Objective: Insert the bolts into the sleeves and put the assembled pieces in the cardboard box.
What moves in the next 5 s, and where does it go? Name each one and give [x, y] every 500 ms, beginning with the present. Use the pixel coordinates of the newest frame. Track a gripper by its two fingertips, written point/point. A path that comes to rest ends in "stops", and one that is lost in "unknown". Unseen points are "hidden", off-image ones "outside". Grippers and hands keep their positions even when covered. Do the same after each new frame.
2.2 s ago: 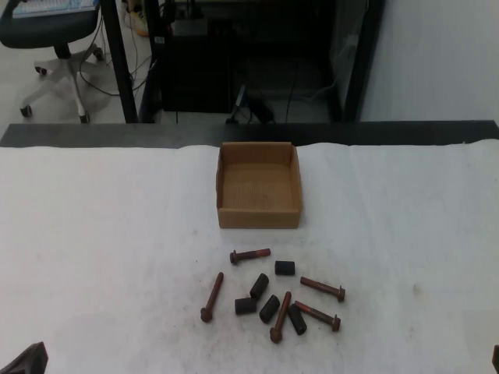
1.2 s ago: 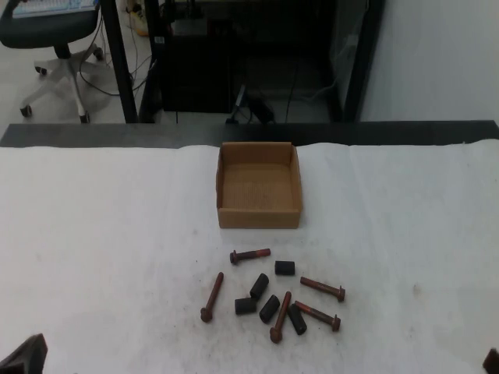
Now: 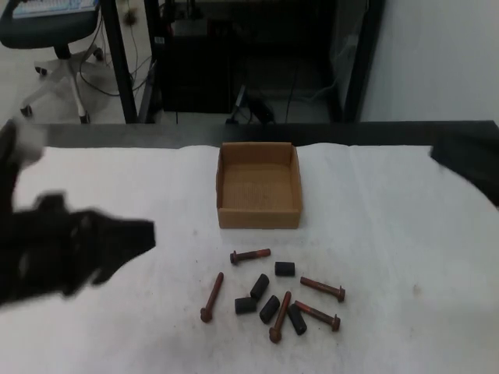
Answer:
left gripper: [151, 226]/[154, 239] [165, 251]/[171, 260] [200, 276]/[219, 279] [202, 275]/[225, 287] [203, 276]/[226, 289] [207, 279]/[229, 290] [204, 281]/[226, 293] [199, 283]/[222, 297] [197, 286]/[218, 300] [201, 292]/[218, 304] [205, 299]/[218, 308]
right gripper: [432, 155]/[437, 143] [380, 156]/[381, 143] [372, 176]/[373, 161] [371, 185]/[371, 169] [371, 186]/[371, 171] [371, 186]/[371, 171] [374, 192]/[373, 177] [377, 200]/[376, 185] [380, 206]/[378, 191] stops

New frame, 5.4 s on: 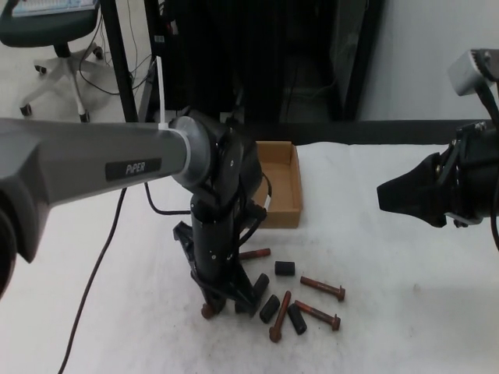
rusty bolt: [214, 296] [214, 287] [218, 285] [222, 283] [227, 281] stops
left gripper: [209, 305]/[218, 311] [211, 283]/[213, 295] [215, 243]/[218, 257] [218, 202]/[223, 219] [221, 162]/[228, 181] [141, 220]/[146, 239] [102, 266]/[113, 288] [95, 275]/[107, 297] [92, 274]/[105, 297] stops
right gripper: [380, 205]/[379, 190] [380, 206]/[379, 191] [381, 210]/[379, 195] [382, 214]/[380, 199] [383, 218]/[380, 203] [291, 254]/[286, 242] [245, 255]/[240, 242] [235, 262]/[230, 249] [231, 272]/[227, 259] [227, 283]/[223, 270] [223, 293]/[220, 278]

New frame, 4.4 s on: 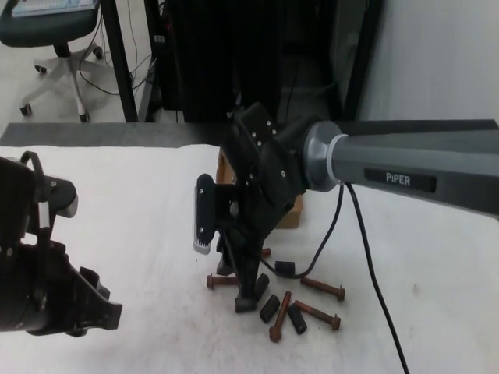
rusty bolt: [227, 281] [227, 281] [227, 284] [227, 284] [227, 284] [227, 284] [227, 288] [242, 206] [336, 130] [393, 128] [412, 162]
left gripper: [90, 273]/[104, 296] [90, 273]/[104, 296] [90, 273]/[104, 296] [90, 273]/[104, 296] [90, 273]/[104, 296] [90, 273]/[104, 296] [90, 273]/[104, 296] [129, 273]/[141, 290] [195, 259]/[200, 280] [249, 270]/[248, 296] [240, 285]/[240, 308]
right gripper: [228, 280]/[224, 268] [223, 292]/[221, 277] [221, 297]/[219, 280] [220, 297]/[218, 280] [219, 297]/[218, 280] [221, 296]/[219, 283] [221, 295]/[220, 284] [235, 209]/[234, 199] [328, 129]/[332, 119] [384, 127]/[389, 117] [402, 160]/[408, 150]

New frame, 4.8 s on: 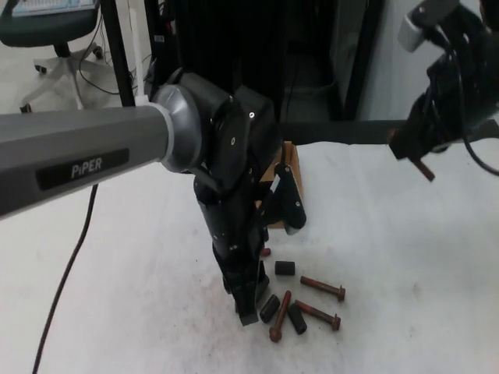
rusty bolt: [410, 155] [415, 171] [416, 171] [416, 171] [416, 171] [416, 171] [416, 171] [417, 151] [425, 51] [408, 20] [345, 75]
black sleeve: [246, 305] [246, 305] [246, 305] hidden hidden hidden hidden hidden hidden [288, 183] [302, 228]
left gripper: [245, 279]/[245, 303] [234, 294]/[234, 316] [235, 295]/[235, 317] [244, 296]/[244, 319] [246, 294]/[246, 316] [240, 291]/[240, 310] [241, 293]/[242, 308] [244, 271]/[246, 285] [253, 167]/[259, 181] [286, 175]/[293, 201] [300, 221]/[306, 247]
right gripper: [400, 153]/[406, 143] [405, 170]/[411, 160] [405, 170]/[411, 160] [405, 170]/[411, 160] [405, 170]/[411, 160] [405, 170]/[411, 160] [405, 170]/[411, 160] [407, 148]/[412, 138] [418, 41]/[420, 30] [407, 4]/[412, 2] [344, 63]/[349, 48]

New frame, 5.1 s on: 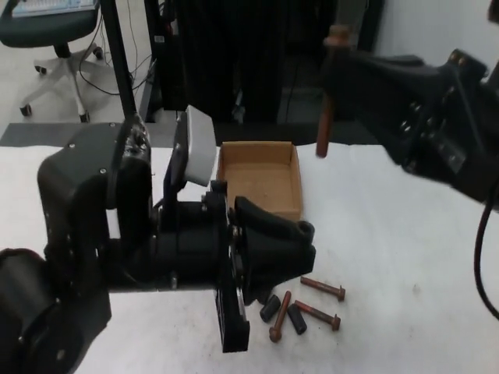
rusty bolt: [331, 90] [284, 123] [225, 153] [233, 127] [223, 152] [221, 162] [219, 148] [218, 135] [215, 156] stops
black sleeve: [304, 238] [248, 226] [227, 233] [220, 222] [221, 220] [221, 216] [223, 221] [226, 226] [222, 224] [217, 218] [218, 226]
left gripper: [302, 231]/[308, 256] [246, 219]/[251, 245] [225, 226]/[232, 254] [218, 216]/[225, 242] [219, 213]/[226, 238] [218, 210]/[226, 234] [221, 215]/[228, 240] [223, 220]/[230, 247] [220, 217]/[227, 243] [214, 212]/[221, 238] [216, 219]/[222, 245]
right gripper: [329, 79]/[334, 60] [281, 111]/[286, 93] [221, 142]/[226, 125] [227, 115]/[233, 97] [218, 141]/[224, 122] [216, 153]/[221, 133] [213, 139]/[219, 119] [211, 125]/[216, 105] [209, 146]/[214, 125] stops

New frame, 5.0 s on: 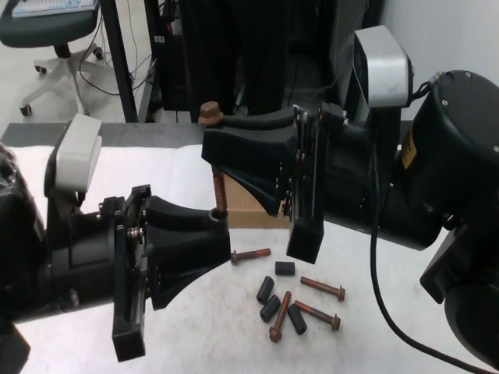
rusty bolt: [215, 156] [216, 150] [216, 143] [213, 150] [207, 170] [209, 179] [214, 206] [222, 162] [247, 141] [260, 175] [261, 195]
black sleeve: [218, 226] [218, 219] [218, 212] [216, 205] [213, 199] [212, 197] [213, 200] [221, 148] [248, 131] [262, 169] [261, 194]
left gripper: [216, 219]/[222, 245] [215, 212]/[222, 238] [215, 205]/[222, 231] [213, 198]/[220, 224] [210, 193]/[218, 216] [210, 191]/[219, 213] [211, 194]/[219, 217] [218, 142]/[226, 159] [245, 126]/[253, 136] [258, 166]/[267, 171] [255, 185]/[270, 189]
right gripper: [208, 146]/[214, 126] [208, 140]/[214, 120] [209, 133]/[214, 113] [206, 140]/[212, 120] [200, 162]/[206, 141] [204, 153]/[211, 132] [225, 102]/[236, 78] [275, 67]/[286, 47] [308, 126]/[313, 110] [328, 177]/[330, 162] [342, 188]/[344, 172]

